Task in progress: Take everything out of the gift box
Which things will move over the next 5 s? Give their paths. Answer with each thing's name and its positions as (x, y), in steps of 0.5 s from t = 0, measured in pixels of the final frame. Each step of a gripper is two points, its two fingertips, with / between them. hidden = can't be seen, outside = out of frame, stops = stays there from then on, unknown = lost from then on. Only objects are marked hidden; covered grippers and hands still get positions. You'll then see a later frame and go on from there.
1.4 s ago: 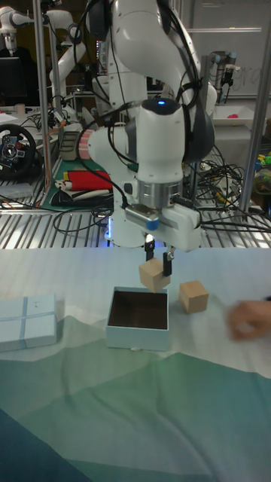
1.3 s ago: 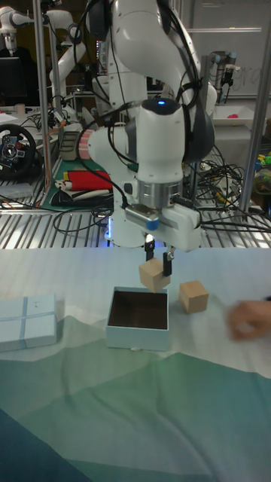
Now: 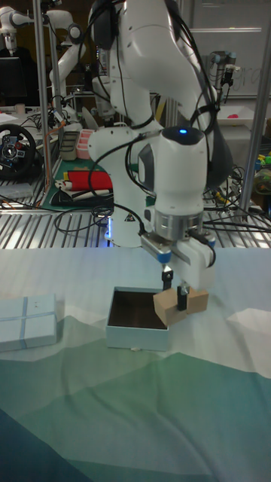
light wooden cube: (170, 307) (171, 321) (173, 336) (173, 346) (174, 352) (178, 355) (181, 358) stops
robot gripper: (167, 297)/(182, 310) (169, 311)/(183, 325) (171, 325)/(184, 340) (172, 335)/(184, 351) (171, 337)/(184, 356) (170, 334)/(186, 358) (169, 331)/(187, 360) (167, 320)/(190, 349) (162, 306)/(191, 331) (156, 292)/(190, 312) (147, 283)/(185, 298)

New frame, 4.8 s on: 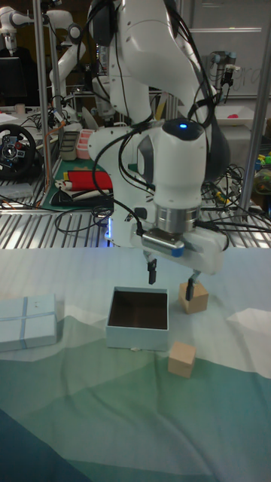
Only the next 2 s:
robot gripper: (152, 283)/(189, 300) (141, 281)/(179, 295) (129, 279)/(169, 290) (118, 278)/(160, 285) (108, 279)/(151, 284)

